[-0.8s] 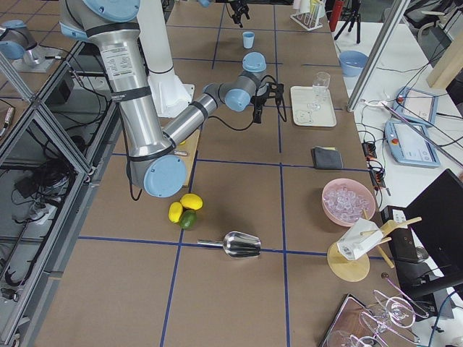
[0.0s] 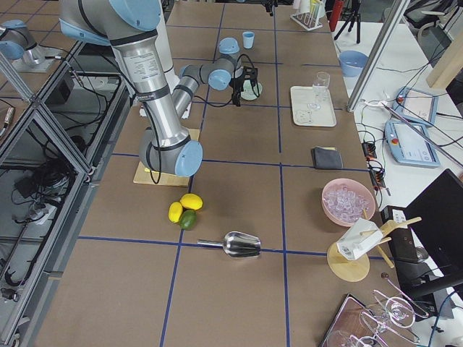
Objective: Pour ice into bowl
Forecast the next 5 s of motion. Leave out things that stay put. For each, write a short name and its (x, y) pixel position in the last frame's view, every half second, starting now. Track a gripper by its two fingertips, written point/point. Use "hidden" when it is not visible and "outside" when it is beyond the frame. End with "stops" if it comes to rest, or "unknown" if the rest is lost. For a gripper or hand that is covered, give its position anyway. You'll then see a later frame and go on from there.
pale green bowl: (251, 90) (251, 90) (251, 90) (251, 90) (251, 90) (252, 91) (257, 95) (258, 123) (256, 150) (251, 161) (246, 172)
robot's left gripper: (275, 6)/(270, 14) (269, 7)/(265, 13) (264, 8)/(261, 13) stops
robot's right gripper: (241, 91)/(238, 105) (243, 88)/(240, 101) (248, 88)/(245, 100) (249, 90)/(246, 101) (246, 95)/(245, 100) (247, 93)/(247, 94) (253, 104)/(253, 105) (256, 136)/(256, 137) (250, 168)/(250, 169) (243, 182)/(243, 183) (240, 186)/(240, 187)

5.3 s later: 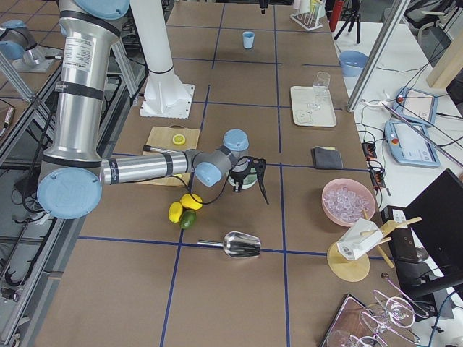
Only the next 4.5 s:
robot's left gripper: (265, 7)/(261, 12) (265, 7)/(261, 12) (265, 7)/(261, 12) (265, 6)/(262, 12) (266, 1)/(263, 7) outside outside outside stops
robot's right gripper: (240, 187)/(239, 188) (240, 189)/(240, 190) (240, 185)/(239, 193) (249, 177)/(245, 196) (256, 192)/(255, 214) (260, 204)/(266, 227) (260, 206)/(265, 229) (253, 207)/(257, 230) (244, 204)/(249, 227) (244, 203)/(248, 227)

